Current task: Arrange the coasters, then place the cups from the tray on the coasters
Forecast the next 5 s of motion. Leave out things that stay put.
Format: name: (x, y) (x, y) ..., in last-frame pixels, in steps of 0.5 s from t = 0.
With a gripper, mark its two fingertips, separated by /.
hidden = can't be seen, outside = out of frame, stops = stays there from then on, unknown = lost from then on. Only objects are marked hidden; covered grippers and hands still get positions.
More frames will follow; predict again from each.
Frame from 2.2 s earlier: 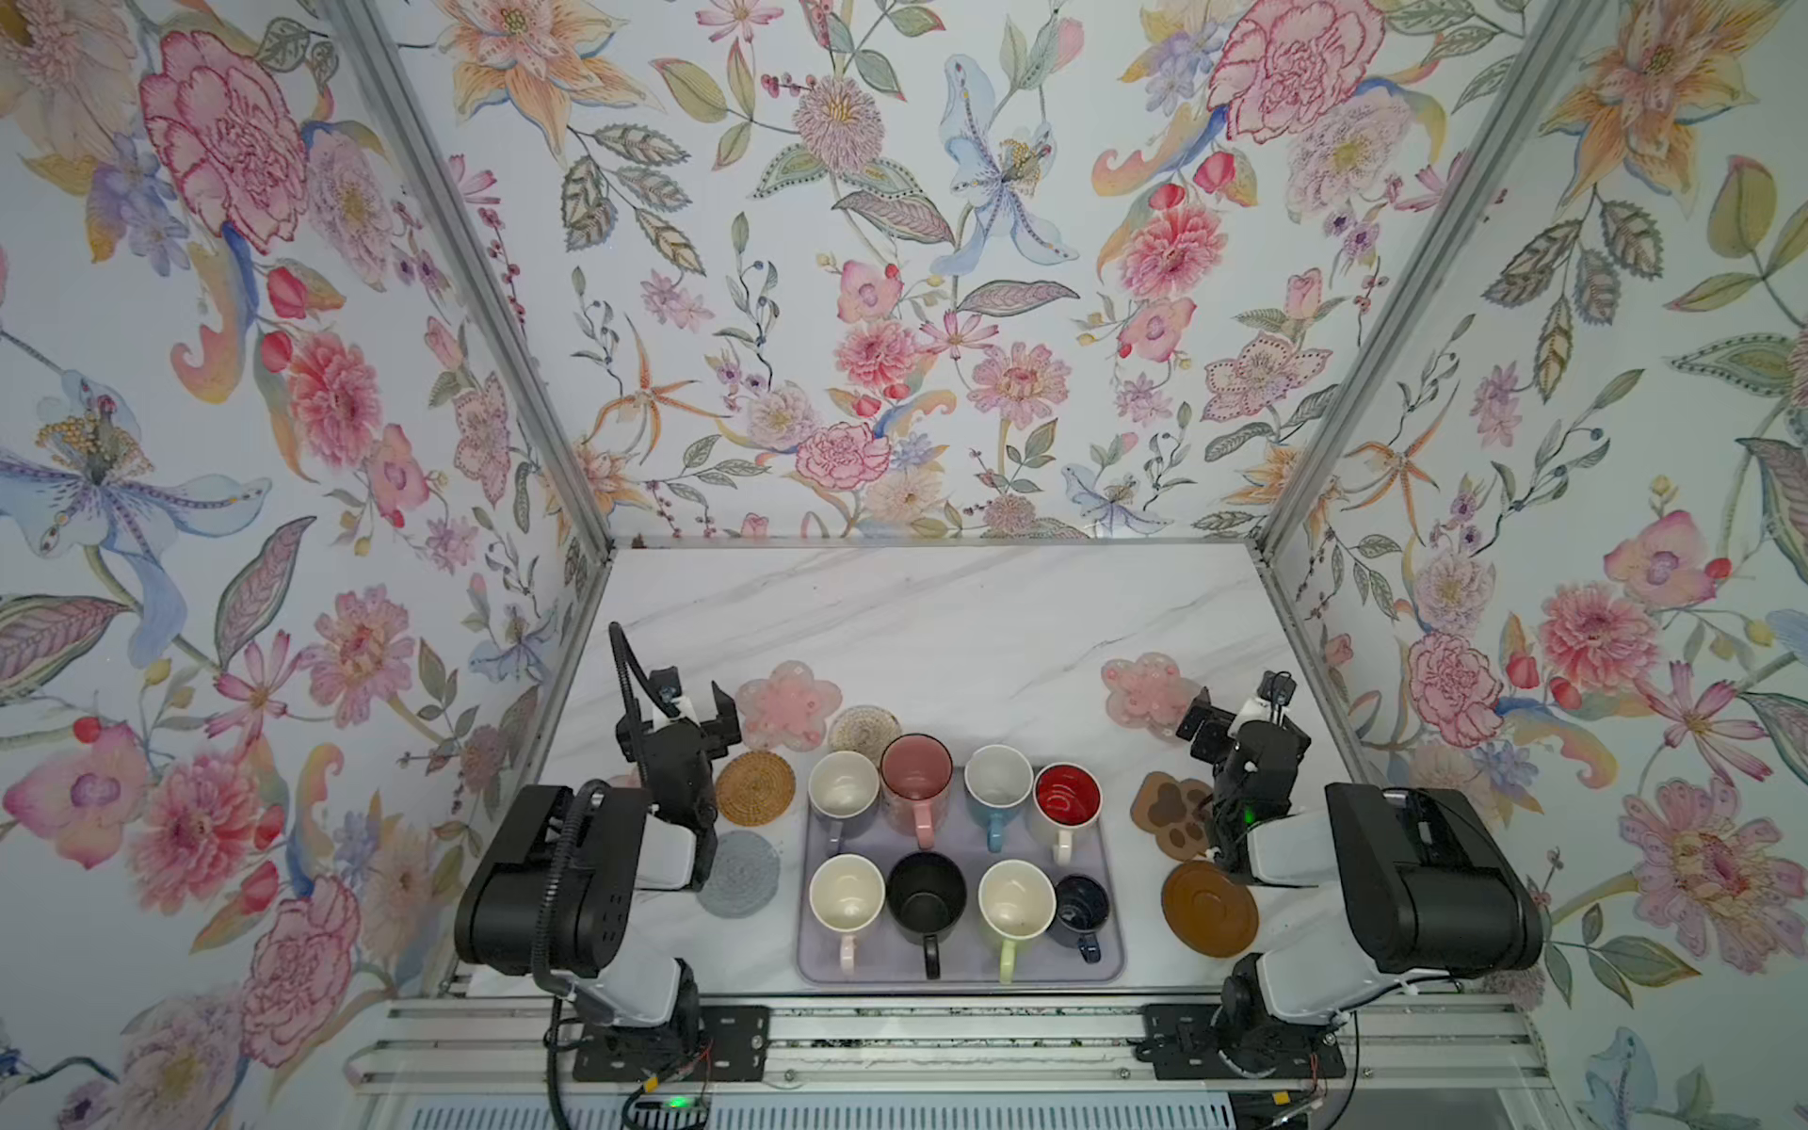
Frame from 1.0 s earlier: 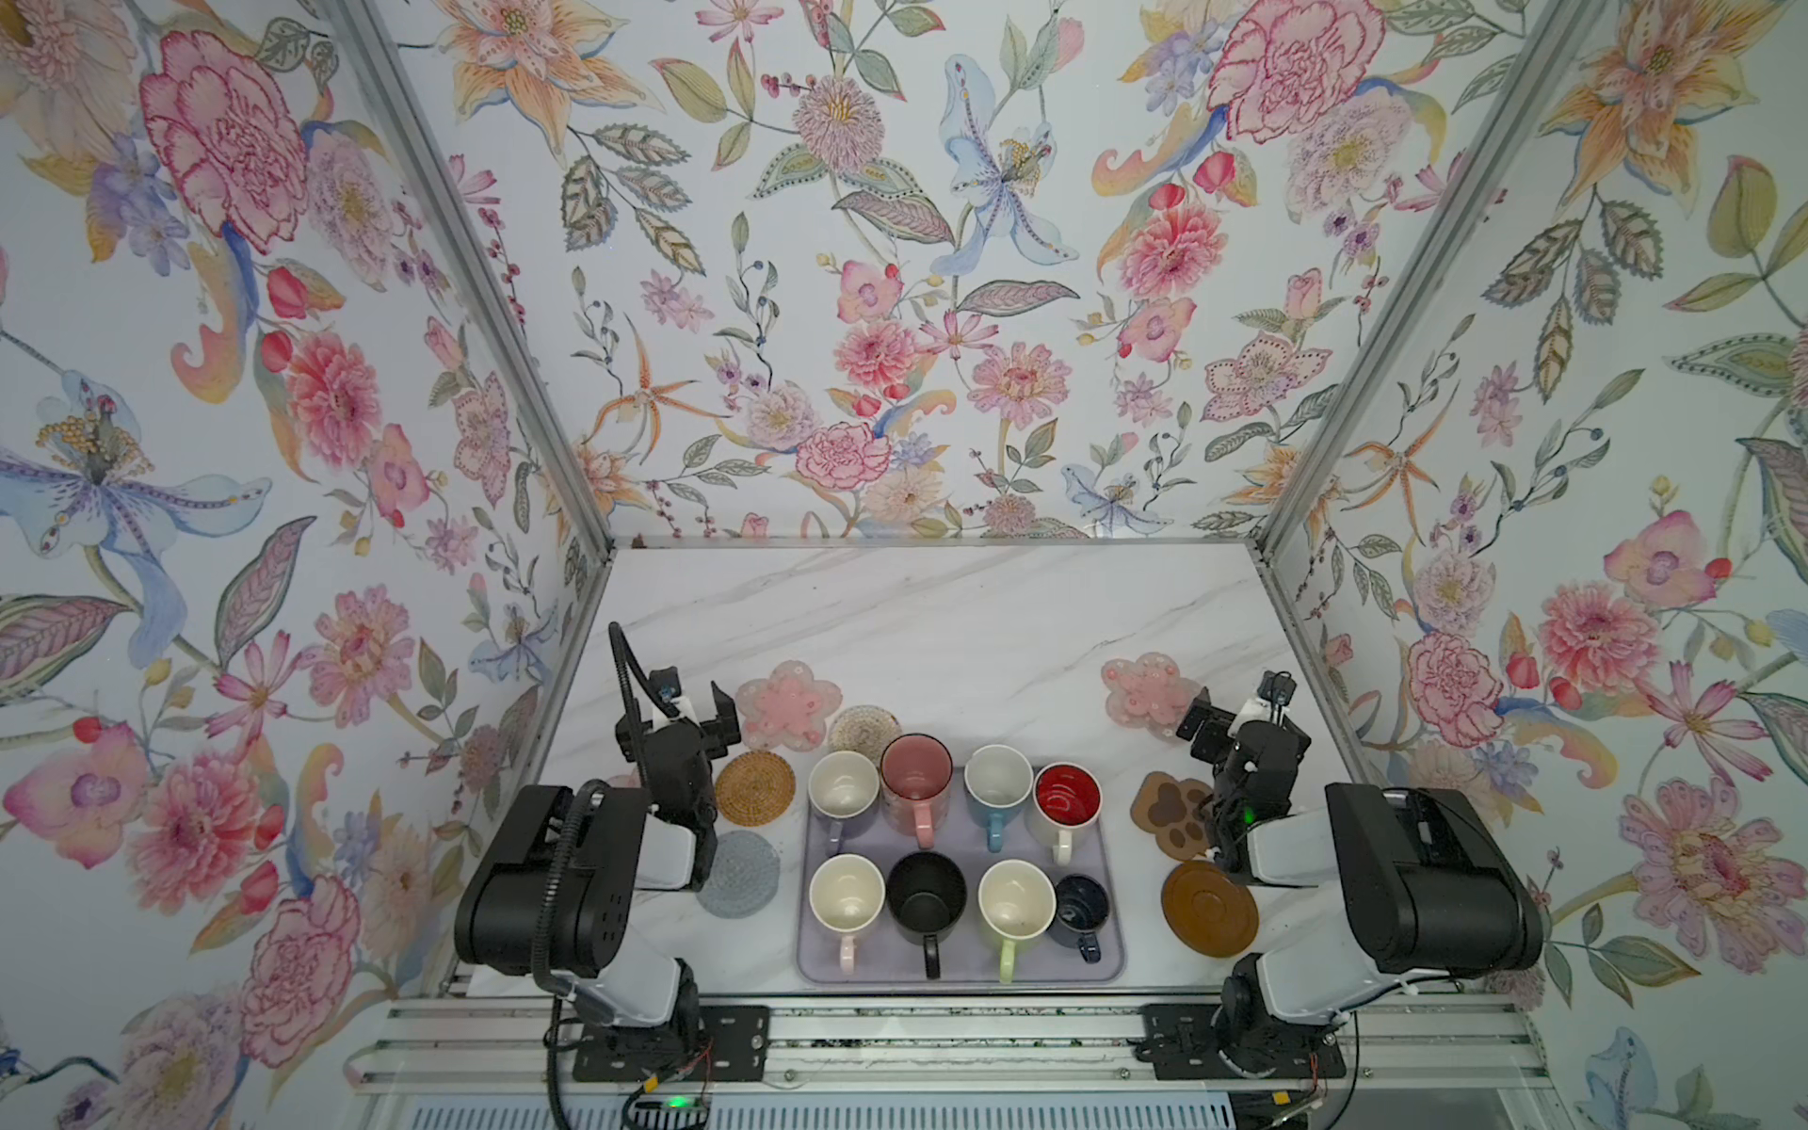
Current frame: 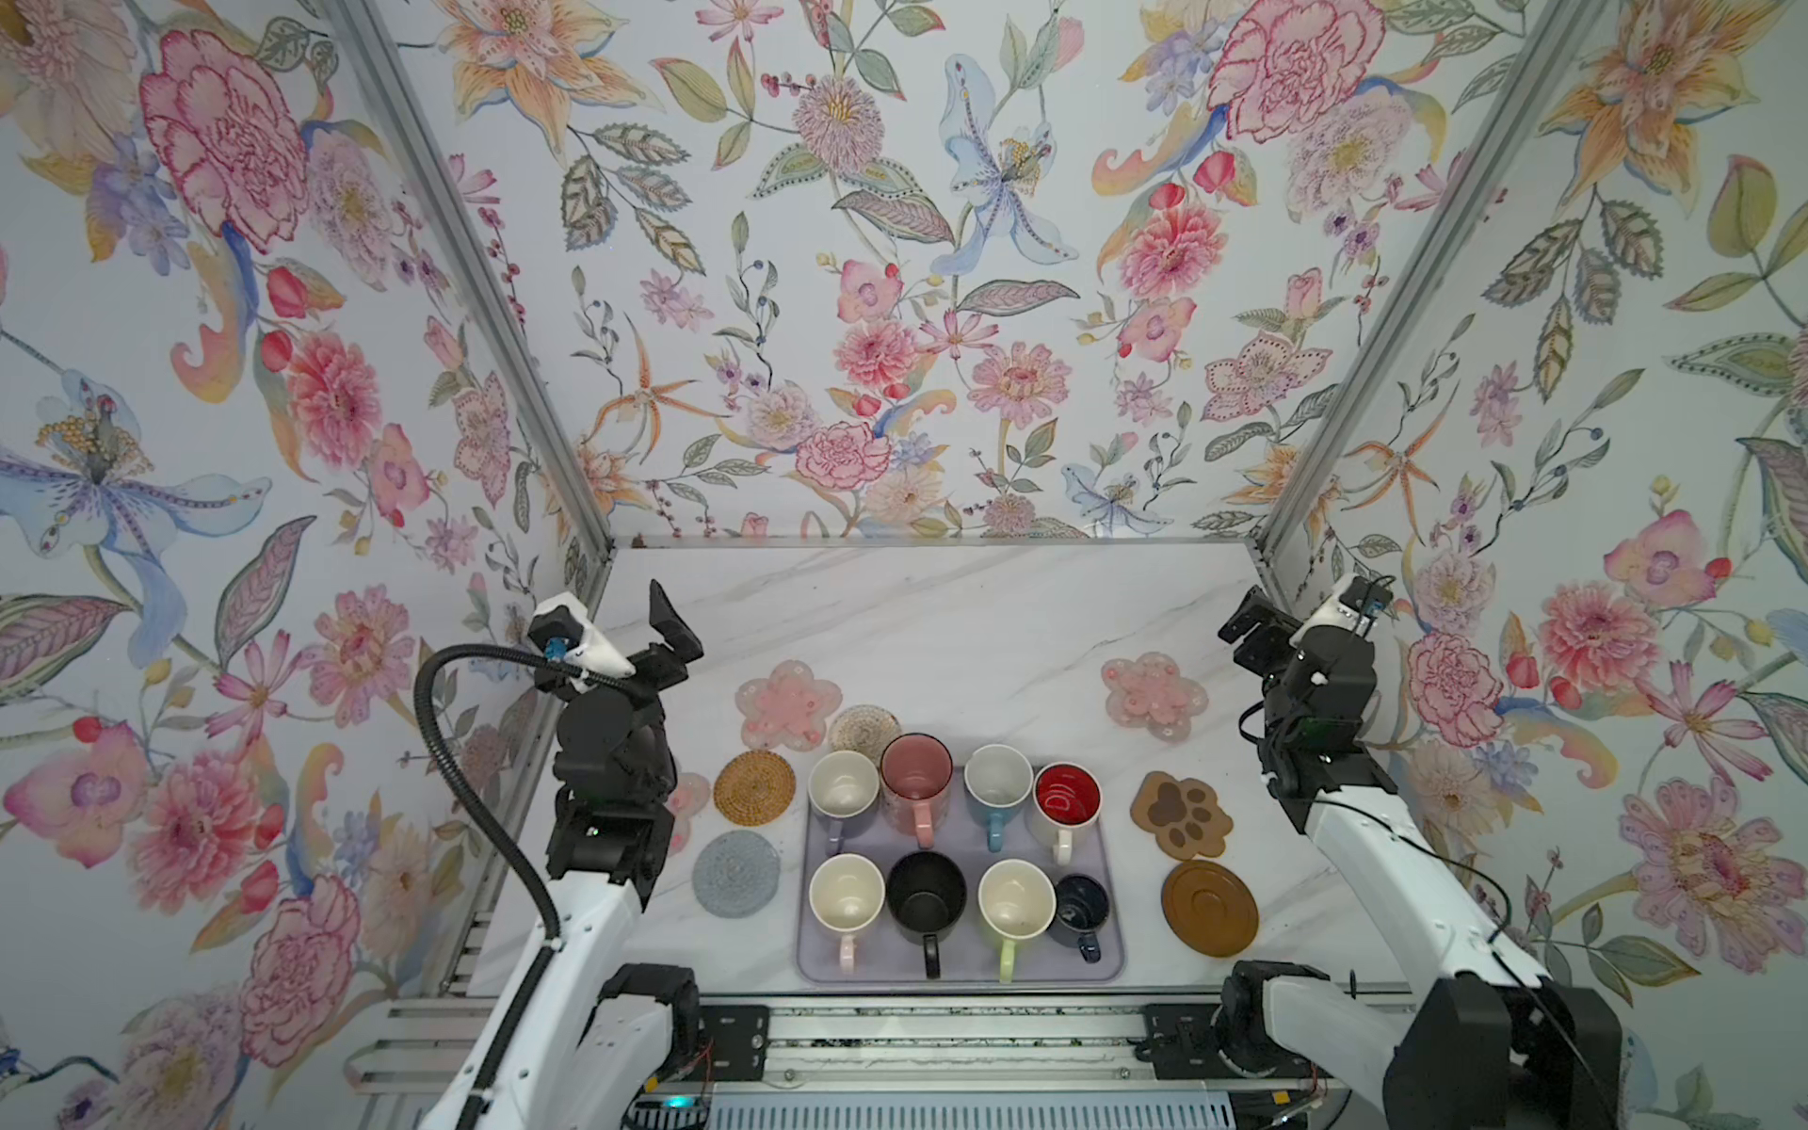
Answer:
pink flower coaster: (1150, 692) (1150, 692) (1150, 692) (1150, 692) (1141, 692) (1125, 689) (1110, 684) (1109, 682) (1098, 674) stops
left gripper: (559, 596)/(655, 582) (628, 636)/(716, 636) (671, 624)/(751, 628) (698, 602)/(771, 607) (698, 605)/(771, 611) (698, 607)/(771, 613) (703, 605)/(777, 611) (726, 585)/(798, 590) (766, 567)/(835, 577) (801, 592)/(867, 611) (816, 611)/(879, 634)
right gripper: (1254, 588)/(1345, 596) (1228, 667)/(1294, 675) (1185, 688)/(1229, 698) (1161, 692)/(1195, 706) (1145, 680)/(1179, 696) (1125, 669)/(1158, 686) (1108, 667)/(1139, 684) (1101, 672)/(1133, 689) (1088, 666)/(1122, 683) (1124, 705)/(1160, 720) (1162, 778)/(1197, 792)

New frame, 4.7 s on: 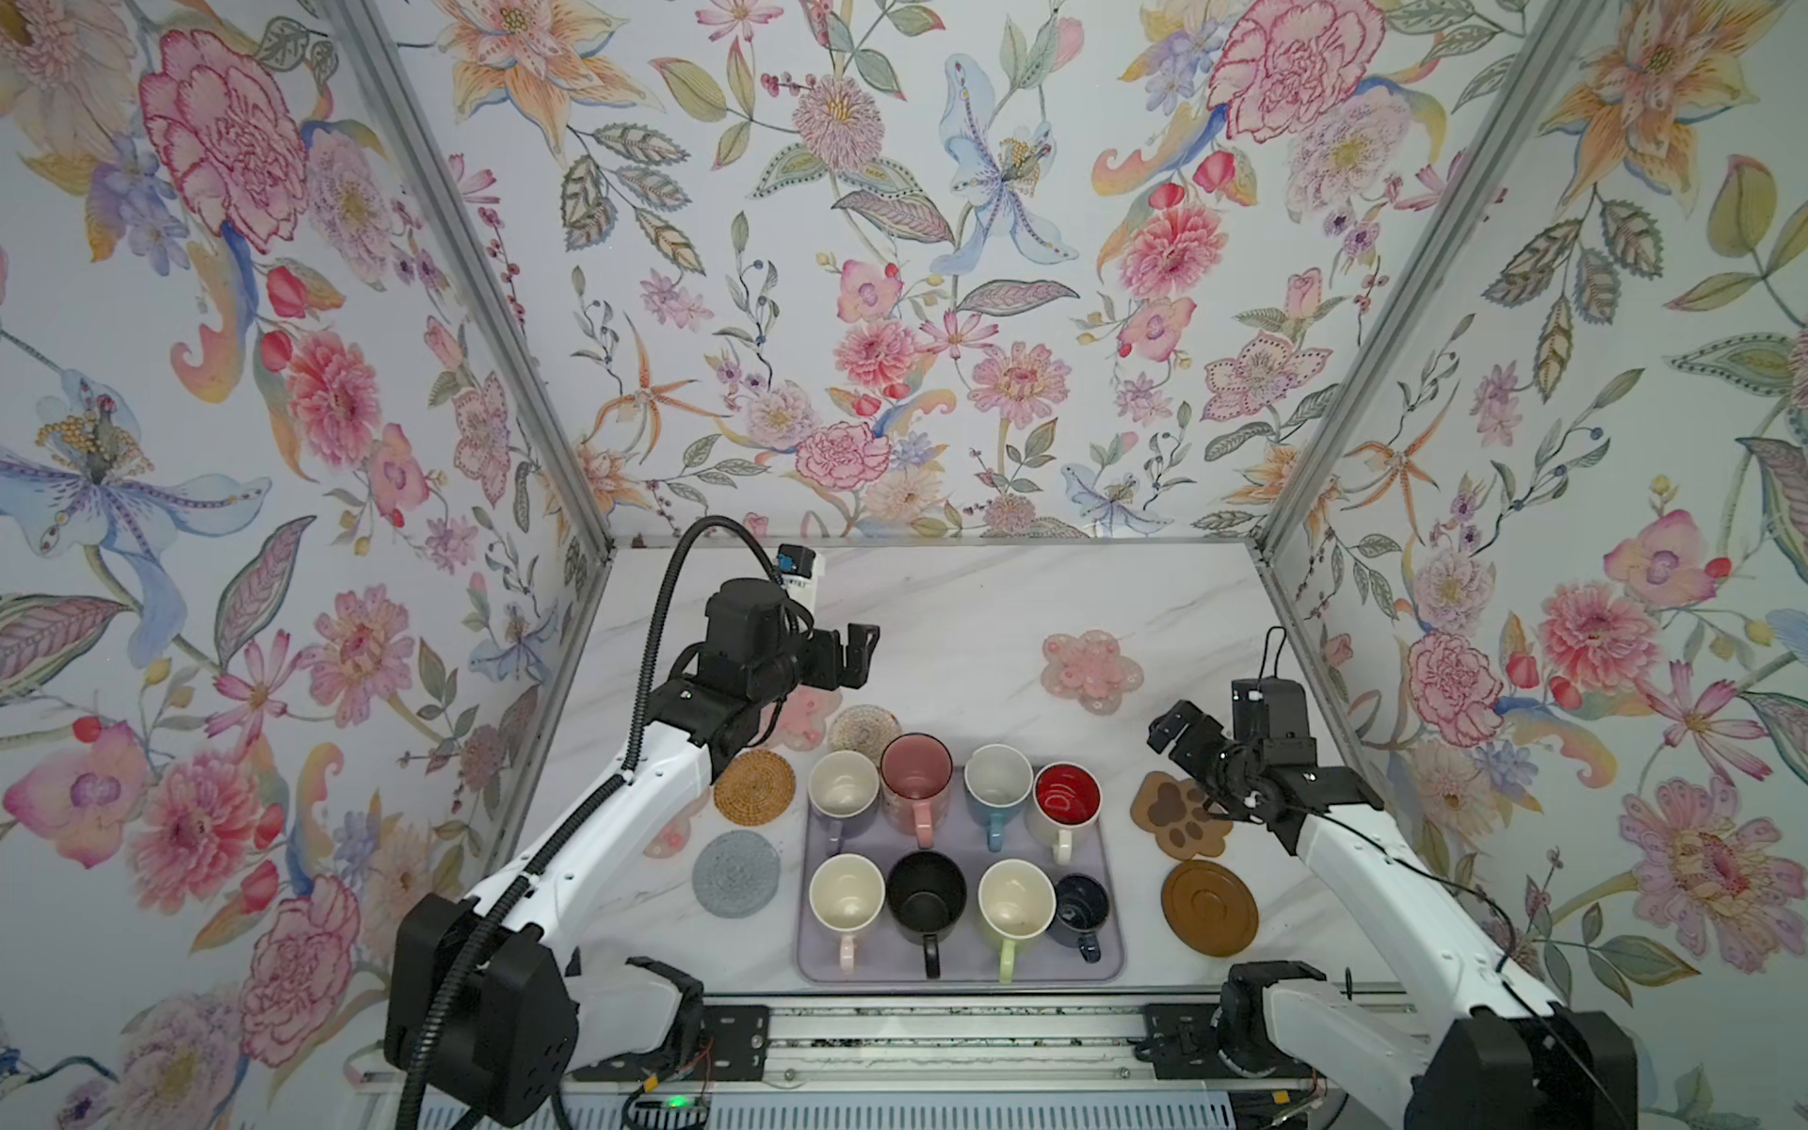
brown paw coaster: (1181, 816) (1181, 816) (1180, 816) (1170, 813) (1162, 810) (1158, 808) (1158, 808) (1158, 808) (1160, 808) (1170, 787) (1181, 766)
left gripper: (814, 607)/(879, 630) (816, 613)/(879, 636) (816, 613)/(879, 636) (816, 613)/(879, 636) (816, 613)/(879, 636) (824, 617)/(887, 641) (843, 626)/(907, 653) stops
right gripper: (1153, 734)/(1189, 749) (1167, 798)/(1201, 812) (1171, 803)/(1203, 817) (1163, 783)/(1196, 799) (1156, 768)/(1190, 785) (1149, 772)/(1185, 788) (1139, 794)/(1182, 808) (1134, 806)/(1181, 820) (1135, 805)/(1181, 819) (1144, 783)/(1189, 797) (1151, 754)/(1192, 771)

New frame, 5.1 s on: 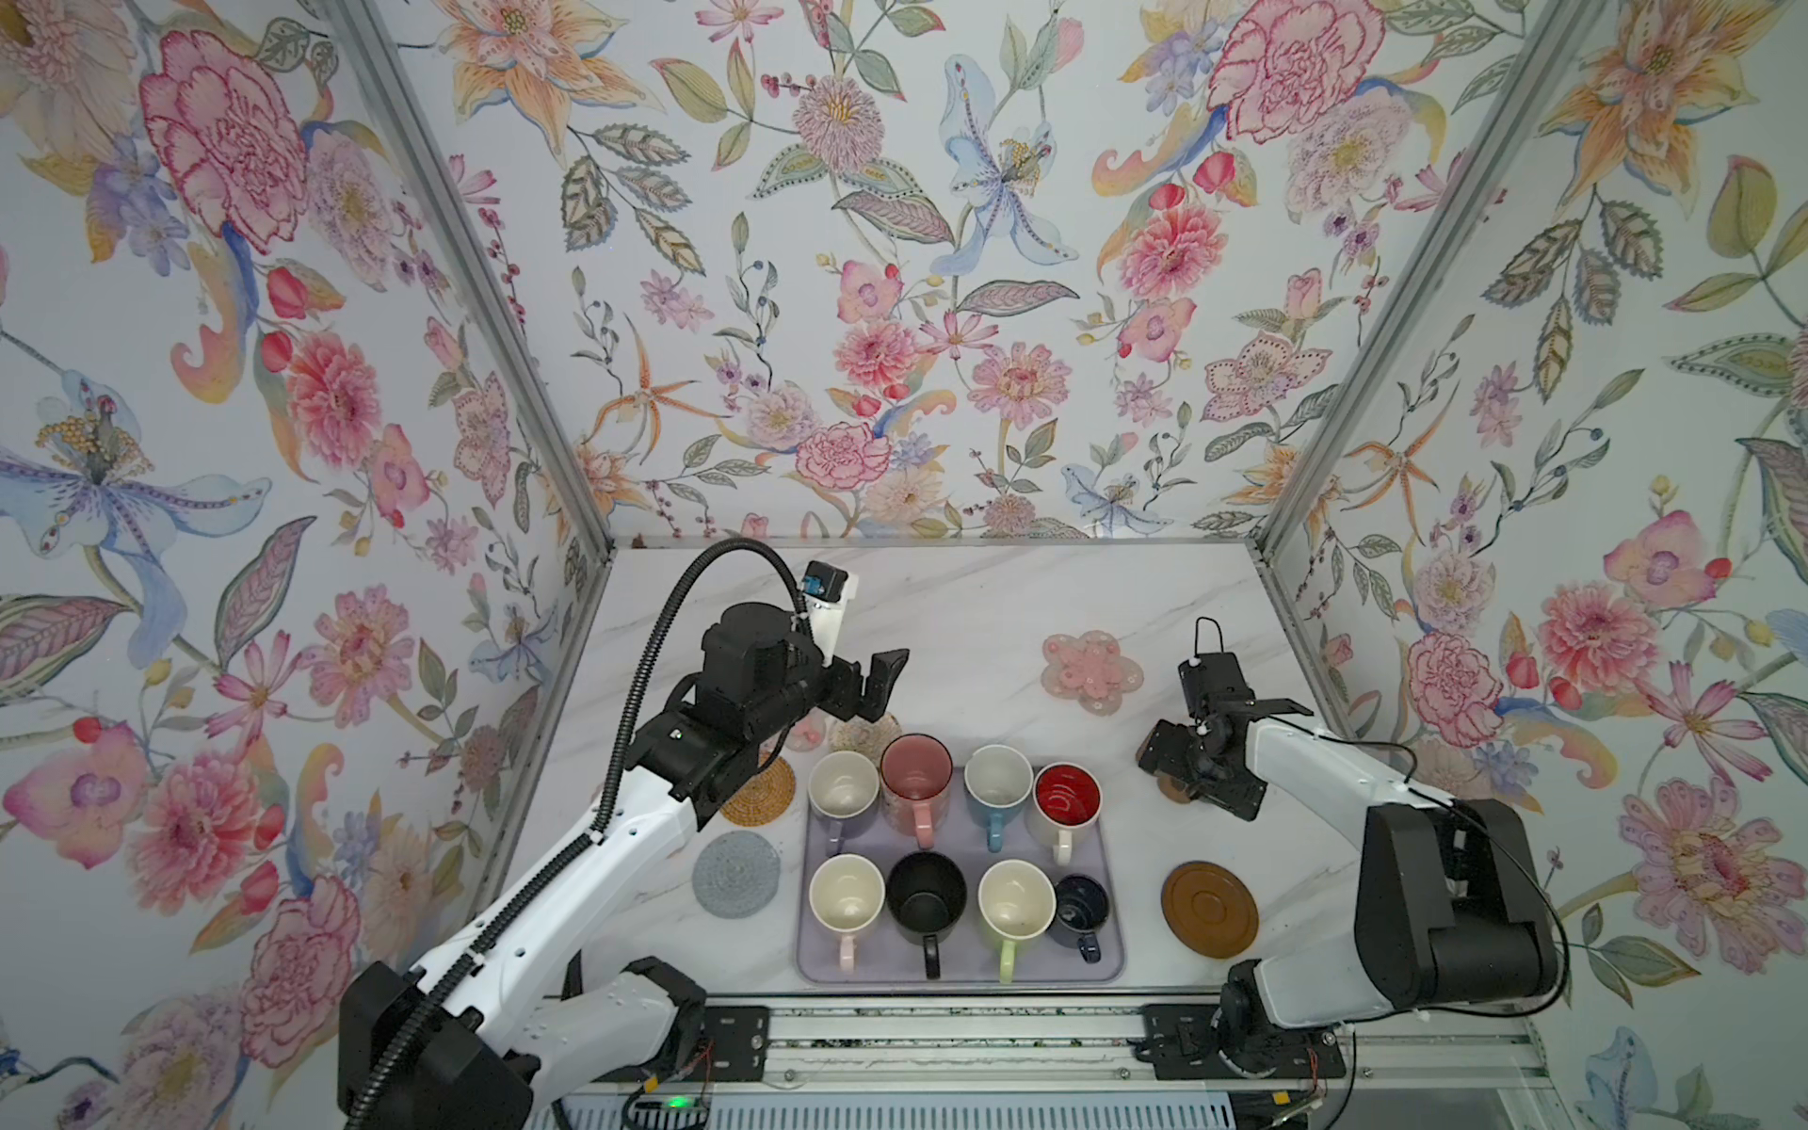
brown paw coaster: (1184, 763) (1184, 763) (1182, 760) (1181, 757) (1172, 726) (1170, 715) (1170, 715) (1170, 715) (1176, 703) stops
right gripper: (1153, 749)/(1192, 766) (1155, 754)/(1189, 771) (1150, 747)/(1184, 764) (1144, 740)/(1178, 757) (1141, 709)/(1175, 726) (1147, 681)/(1181, 698) (1138, 704)/(1181, 717) (1138, 716)/(1183, 727) (1150, 709)/(1193, 722) (1163, 705)/(1202, 719) (1176, 704)/(1210, 718)

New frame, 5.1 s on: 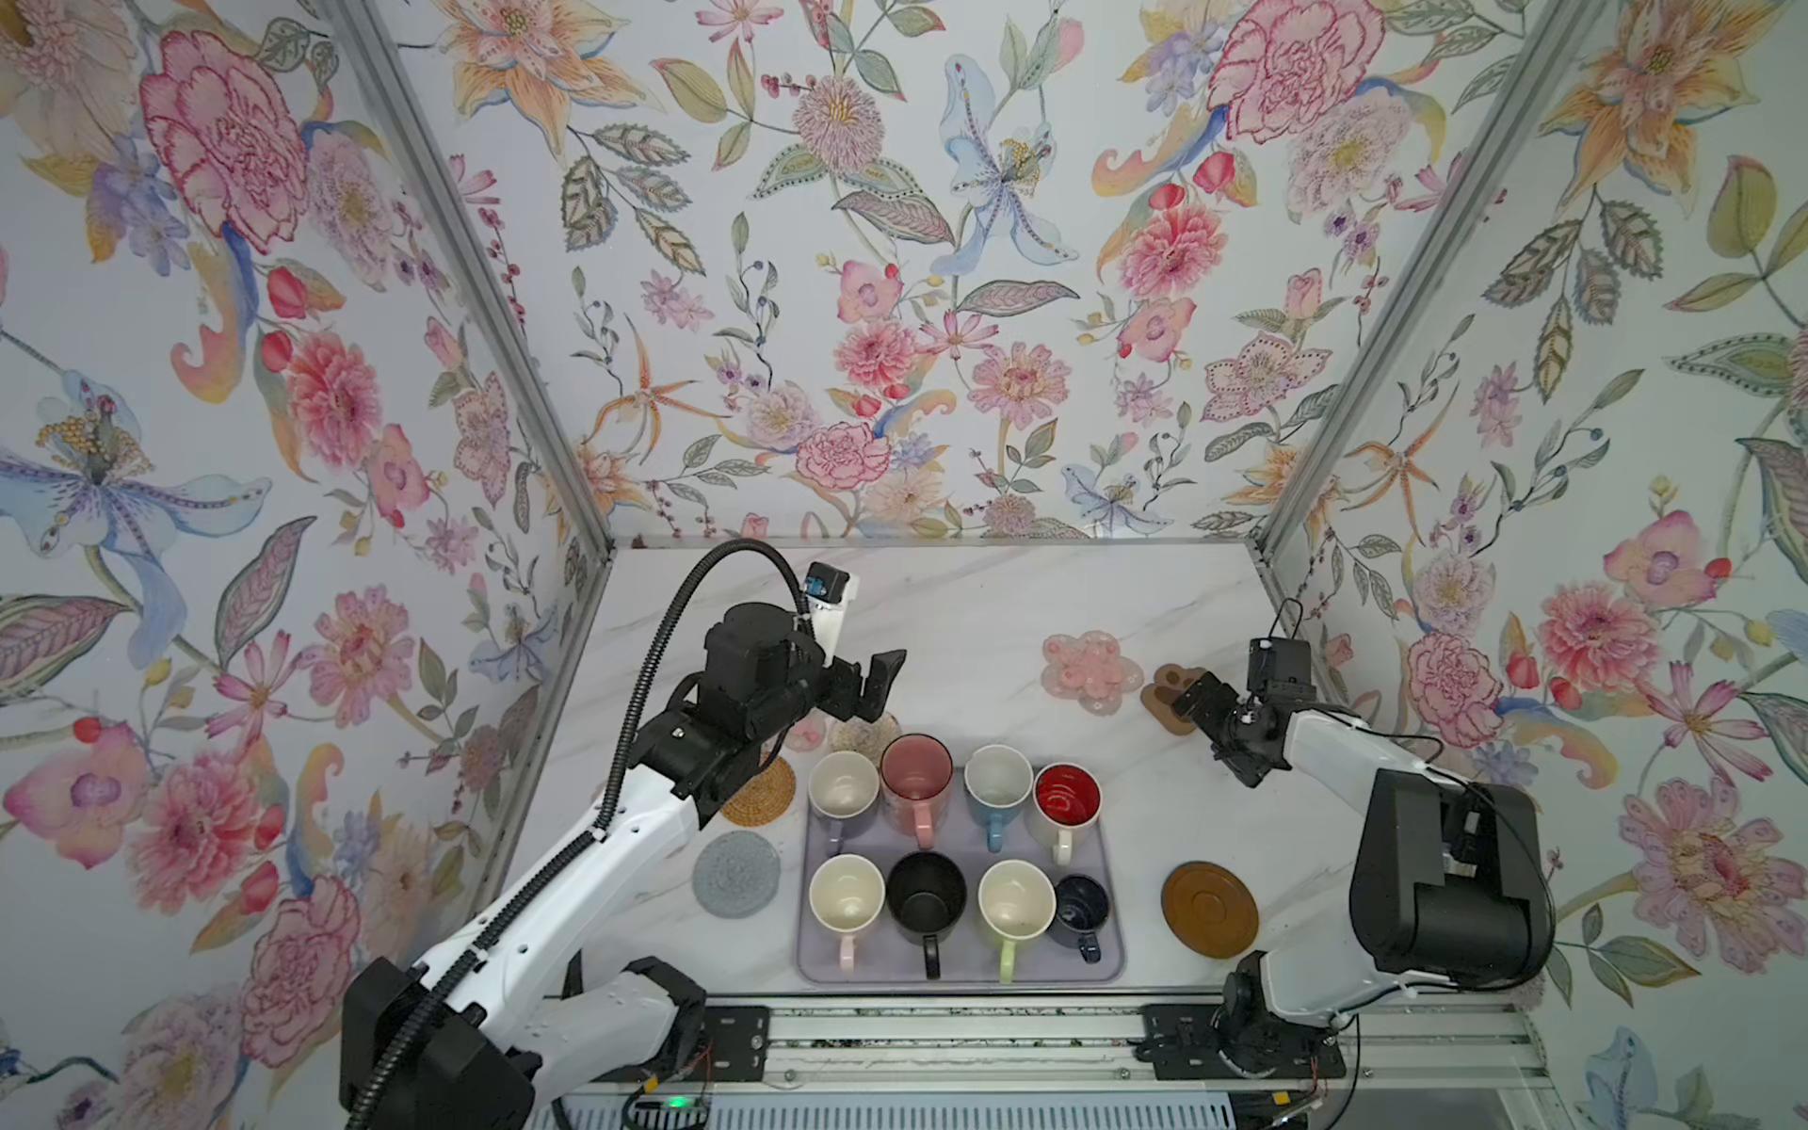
left gripper: (845, 624)/(904, 653) (845, 624)/(904, 653) (845, 624)/(904, 653) (845, 624)/(904, 653) (846, 627)/(906, 655) (859, 639)/(921, 668) (884, 653)/(944, 686) stops
right gripper: (1178, 703)/(1212, 718) (1174, 687)/(1208, 702) (1170, 671)/(1204, 687) (1167, 655)/(1201, 672) (1167, 643)/(1201, 659) (1177, 653)/(1212, 666) (1158, 766)/(1199, 778) (1144, 825)/(1189, 839) (1147, 850)/(1192, 867) (1142, 849)/(1187, 869) (1152, 819)/(1193, 842)

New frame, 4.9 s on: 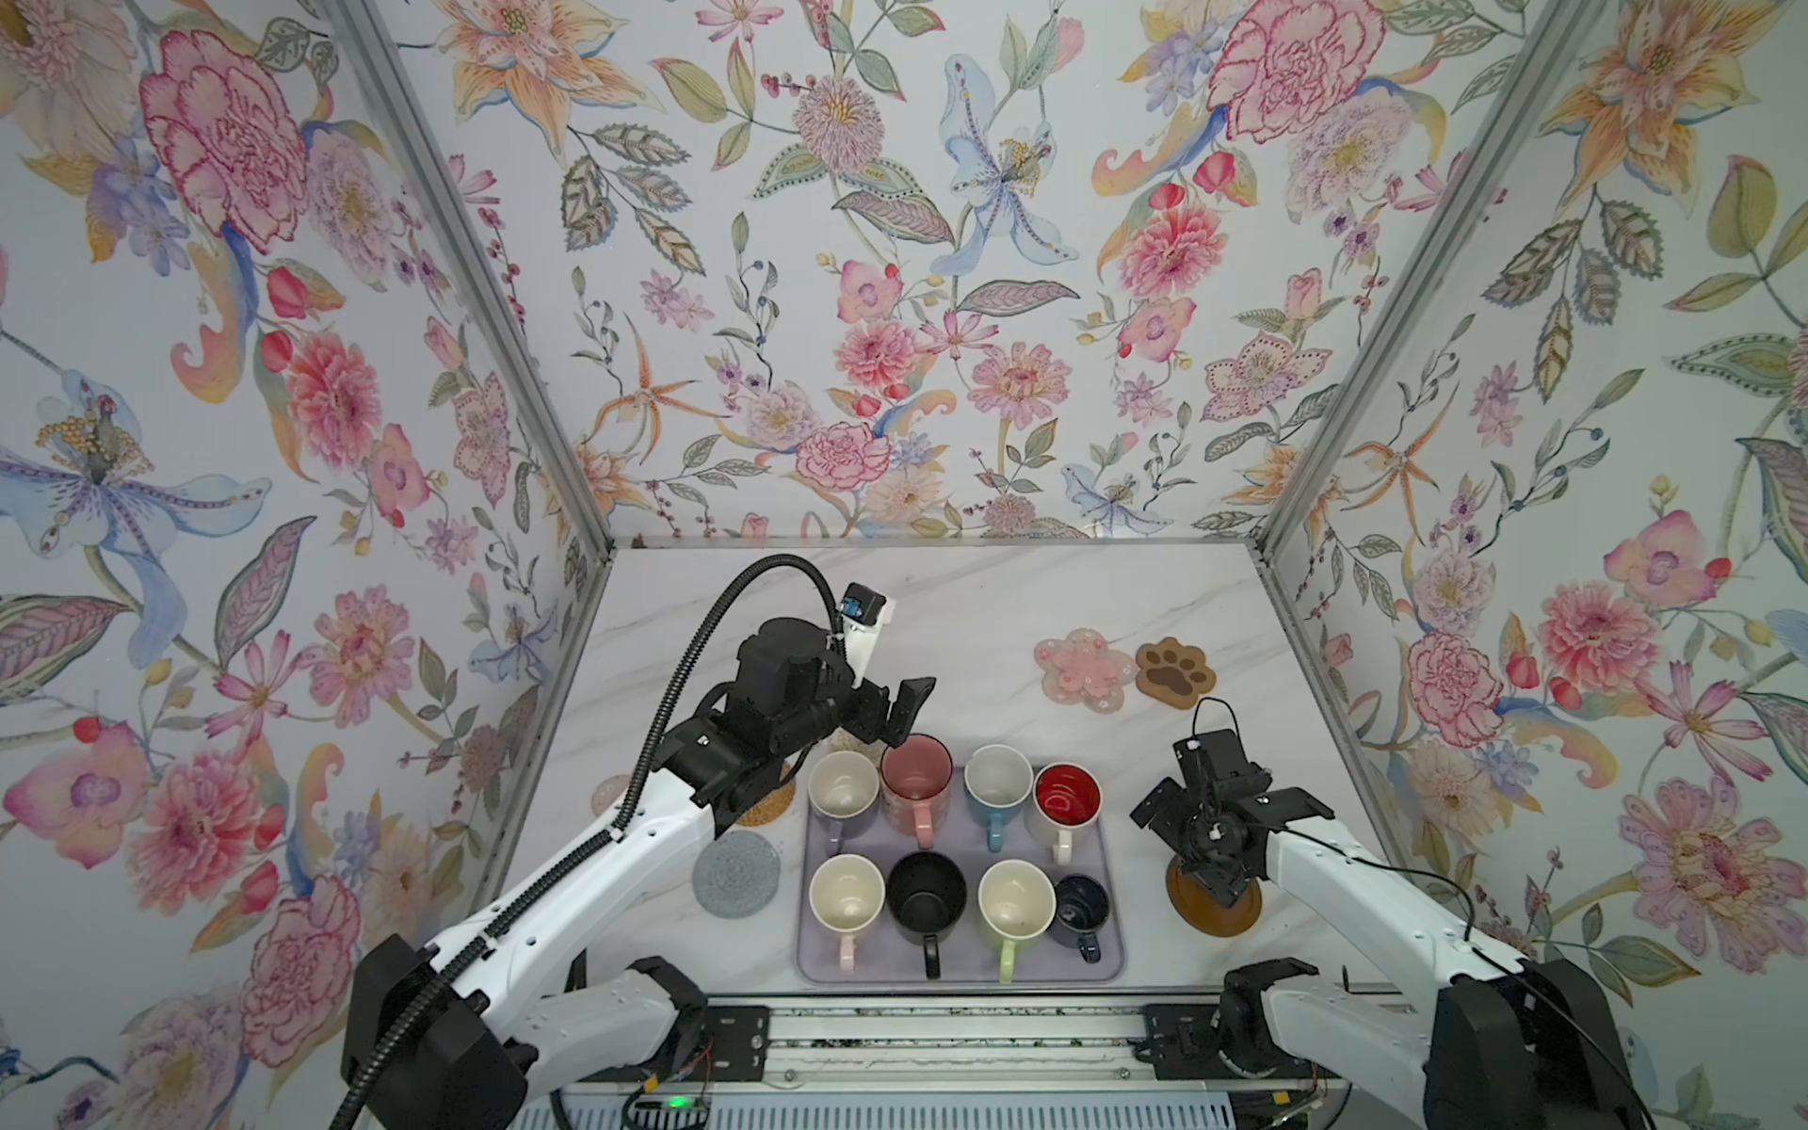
round brown wooden coaster: (1215, 890) (1232, 845) (1232, 845) (1232, 845) (1232, 845) (1232, 845) (1233, 832) (1240, 783) (1254, 740) (1263, 715) (1263, 695)
right gripper: (1147, 831)/(1189, 853) (1172, 771)/(1209, 799) (1188, 742)/(1225, 765) (1186, 751)/(1222, 771) (1179, 767)/(1216, 789) (1176, 777)/(1213, 799) (1176, 764)/(1213, 789) (1184, 715)/(1220, 740) (1198, 672)/(1235, 698) (1206, 647)/(1243, 672) (1206, 630)/(1243, 655)

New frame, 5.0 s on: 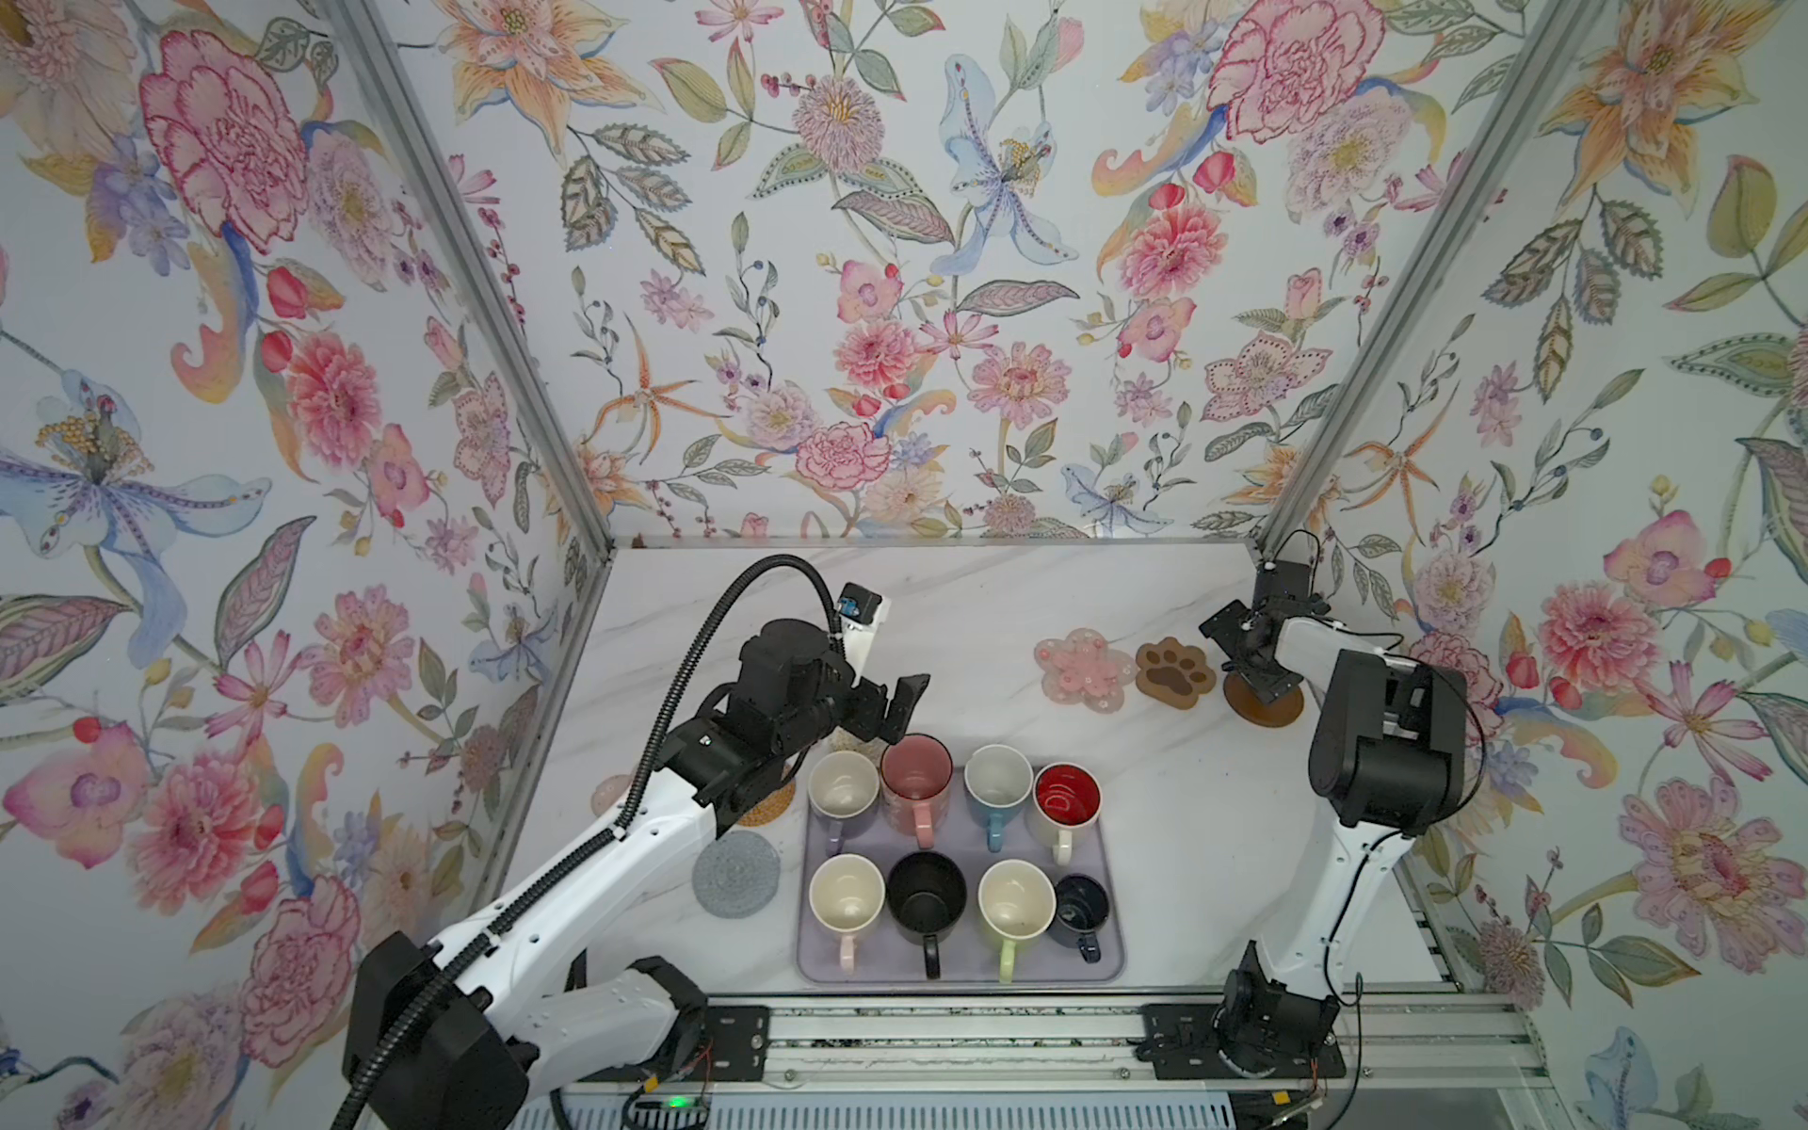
left gripper: (870, 644)/(927, 675) (838, 658)/(903, 677) (807, 656)/(875, 669) (747, 651)/(811, 658) (742, 675)/(801, 672) (748, 698)/(798, 688) (754, 712)/(798, 701) stops
right gripper: (1206, 630)/(1243, 655) (1199, 627)/(1236, 651) (1193, 612)/(1231, 627) (1179, 585)/(1227, 571) (1117, 664)/(1171, 645) (1092, 681)/(1146, 659) stops

